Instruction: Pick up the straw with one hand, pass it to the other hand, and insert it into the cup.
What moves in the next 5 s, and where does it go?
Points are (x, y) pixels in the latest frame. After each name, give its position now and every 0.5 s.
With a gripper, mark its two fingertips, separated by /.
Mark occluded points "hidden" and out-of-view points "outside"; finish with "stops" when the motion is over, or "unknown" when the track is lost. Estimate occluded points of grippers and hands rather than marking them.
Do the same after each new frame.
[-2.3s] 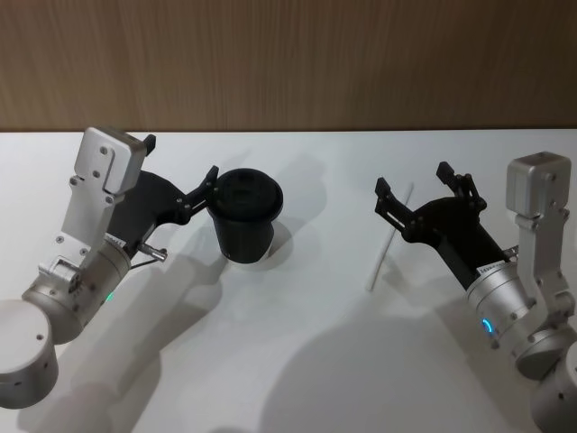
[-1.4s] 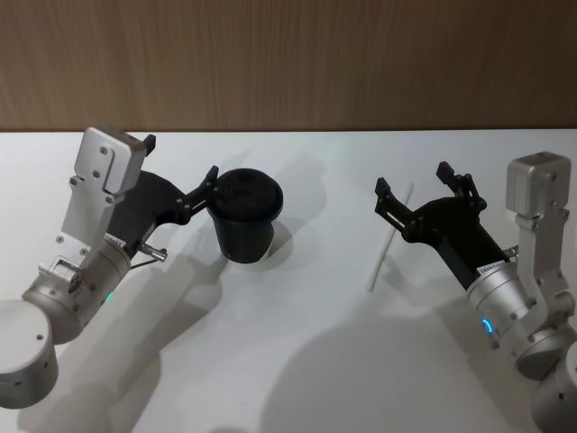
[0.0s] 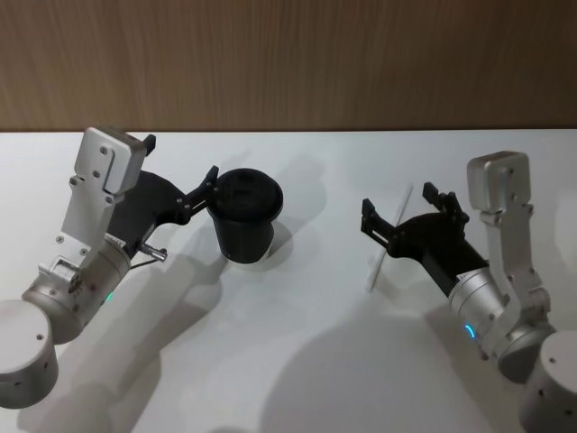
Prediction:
white straw: (391, 236) (391, 236) (391, 236) (391, 236) (391, 236) (392, 237) (393, 237) (395, 239) (393, 238) (387, 234) (375, 228)
right gripper: (366, 202)/(428, 186) (357, 225)/(417, 211) (359, 236)/(418, 224) (360, 241)/(418, 230) (361, 245)/(418, 235) (363, 248)/(416, 240) (372, 250)/(411, 244) (379, 252)/(407, 248) (380, 254)/(402, 250) (380, 254)/(395, 251) (382, 248)/(391, 246)

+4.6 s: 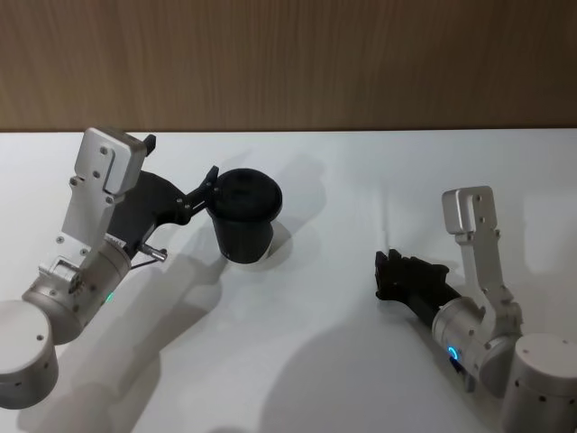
white straw: (386, 234) (372, 227) (371, 192) (370, 140) (361, 84) (352, 46) (345, 36) (338, 26) stops
left gripper: (151, 138)/(215, 169) (151, 138)/(215, 169) (151, 138)/(215, 169) (152, 137)/(215, 168) (167, 127)/(229, 160) (182, 113)/(242, 145) (195, 95)/(250, 126) (207, 77)/(258, 106) (229, 59)/(274, 85) (253, 40)/(292, 64) (276, 22)/(309, 44)
right gripper: (380, 254)/(393, 252) (383, 246)/(390, 244) (387, 218)/(394, 217) (388, 177)/(396, 174) (381, 130)/(390, 126) (372, 96)/(382, 91) (364, 84)/(374, 78) (355, 72)/(366, 65) stops

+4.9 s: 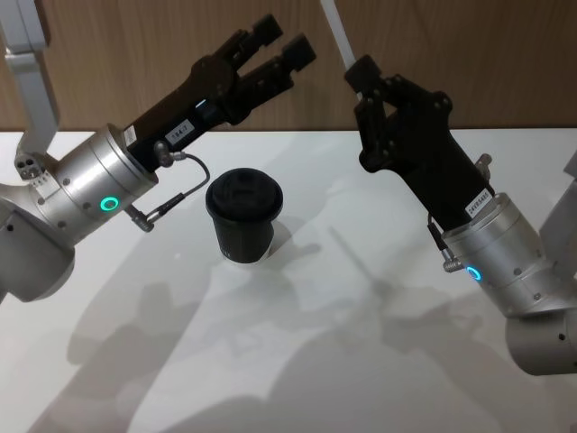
white straw: (336, 23) (336, 23) (336, 23) (336, 23) (336, 23) (335, 24) (333, 26) (331, 27) (321, 31) (307, 40) (292, 48)
left gripper: (273, 24)/(307, 48) (289, 14)/(319, 30) (304, 4)/(331, 12) (311, 0)/(337, 4) (314, 0)/(337, 1) (313, 0)/(333, 0) (312, 0)/(325, 0) (310, 0)/(318, 0) (300, 0)/(307, 0) (293, 0)/(300, 1) (285, 0)/(293, 3)
right gripper: (353, 69)/(364, 61) (353, 69)/(364, 61) (353, 69)/(364, 61) (353, 69)/(364, 61) (353, 69)/(364, 61) (353, 69)/(364, 61) (353, 69)/(364, 61) (353, 69)/(363, 61) (344, 73)/(368, 55) (333, 78)/(375, 49) (322, 83)/(383, 43)

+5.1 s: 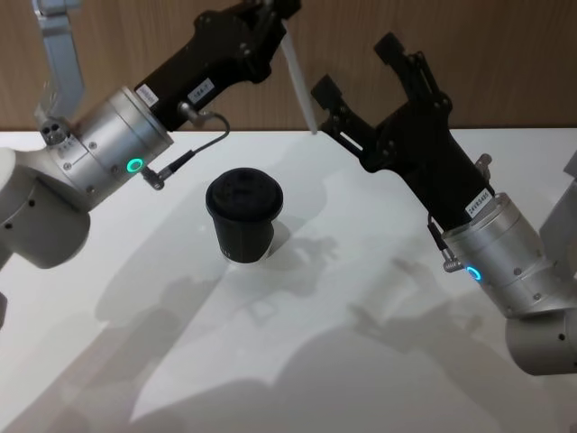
white straw: (289, 50) (253, 57) (223, 66) (215, 72) (218, 69) (221, 67) (227, 69) (234, 72) (239, 75) stops
left gripper: (284, 0)/(292, 3) (258, 22)/(265, 29) (230, 52)/(237, 57) (222, 62)/(228, 66) (225, 58)/(231, 62) (228, 54)/(234, 59) (234, 56)/(240, 60) (241, 57)/(247, 62) (245, 59)/(251, 64) stops

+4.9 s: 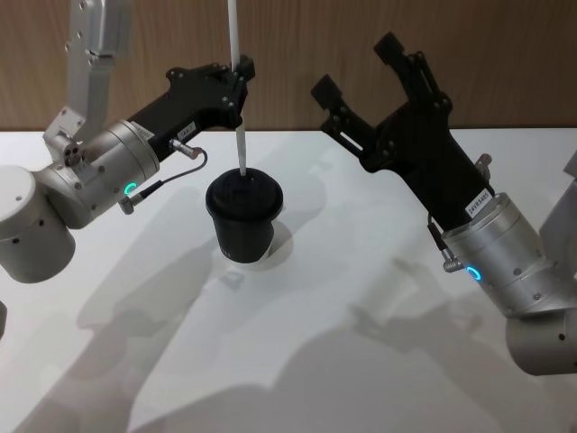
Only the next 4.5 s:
white straw: (236, 78) (236, 81) (238, 88) (241, 99) (244, 123) (248, 161) stops
left gripper: (243, 62)/(250, 67) (243, 65)/(250, 70) (245, 72)/(251, 77) (247, 81)/(254, 86) (246, 93)/(258, 100) (239, 106)/(265, 118) (211, 117)/(255, 141) (191, 135)/(246, 167) (187, 152)/(243, 187) (188, 156)/(246, 191)
right gripper: (320, 84)/(384, 41) (320, 84)/(384, 41) (320, 84)/(384, 41) (320, 84)/(384, 41) (320, 84)/(384, 41) (320, 84)/(384, 41) (321, 93)/(383, 51) (322, 116)/(381, 74) (324, 148)/(380, 108) (325, 159)/(380, 118)

